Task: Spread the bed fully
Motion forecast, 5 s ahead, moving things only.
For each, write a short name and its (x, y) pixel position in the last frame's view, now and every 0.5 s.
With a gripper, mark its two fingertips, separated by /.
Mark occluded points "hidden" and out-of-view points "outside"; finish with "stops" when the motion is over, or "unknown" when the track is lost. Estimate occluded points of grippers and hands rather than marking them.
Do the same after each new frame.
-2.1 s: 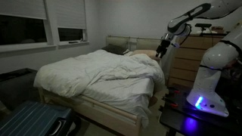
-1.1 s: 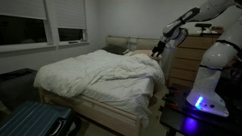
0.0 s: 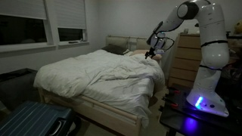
gripper: (151, 58)/(146, 59) (153, 61)/(148, 62) (152, 65)/(147, 66) (151, 68)/(147, 69) (151, 71)/(148, 72) (150, 71)/(149, 71) (149, 67)/(149, 67) (149, 66)/(149, 66) (147, 69)/(147, 69) (147, 70)/(147, 70) (147, 74)/(148, 74)

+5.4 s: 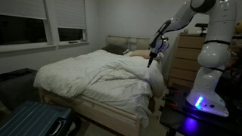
gripper: (149, 65)/(148, 68) (153, 57)/(150, 60) (155, 59)/(151, 61) (154, 63)/(149, 65) (152, 67)/(147, 68) (152, 68)/(147, 69) (151, 68)/(148, 69) (150, 68)/(150, 68) (150, 65)/(150, 65) (149, 65)/(149, 65) (148, 69)/(148, 69)

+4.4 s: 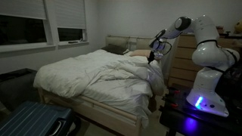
gripper: (149, 64)/(149, 64) (149, 69)/(149, 69) (147, 72)/(147, 72) (149, 78)/(149, 78) (148, 76)/(149, 77) (150, 65)/(149, 67) (153, 62)/(150, 64) (158, 65)/(153, 66) (159, 67)/(153, 68) (157, 70)/(151, 69) (154, 72)/(151, 71)

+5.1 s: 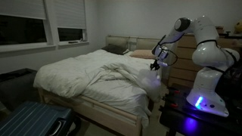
gripper: (154, 72)/(151, 71) (153, 72)/(152, 72) (151, 70)/(151, 70) (148, 67)/(148, 67) (147, 69)/(146, 68) (147, 71)/(147, 71) (147, 75)/(147, 75) (150, 81)/(150, 81) (151, 85)/(152, 85) (145, 79)/(149, 80) (137, 67)/(140, 69)

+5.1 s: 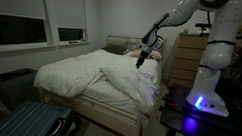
gripper: (137, 66)/(138, 68) (136, 68)/(134, 71) (138, 76)/(135, 78) (137, 77)/(134, 78) (136, 76)/(135, 76) (136, 73)/(135, 73) (132, 70)/(132, 70) (131, 73)/(131, 73) (132, 77)/(132, 77) (133, 83)/(133, 83) (135, 91)/(136, 92)

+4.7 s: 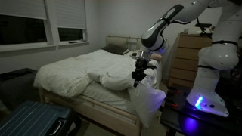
white duvet: (104, 78) (104, 79) (105, 81) (105, 82) (105, 83) stops
gripper: (134, 86)/(135, 87) (133, 95)/(133, 95) (124, 102)/(125, 102) (121, 110)/(122, 110) (113, 110)/(113, 111) (117, 121)/(117, 122) (127, 133)/(128, 134) (126, 131)/outside (121, 118)/(127, 130) (114, 94)/(115, 102) (112, 85)/(110, 91)

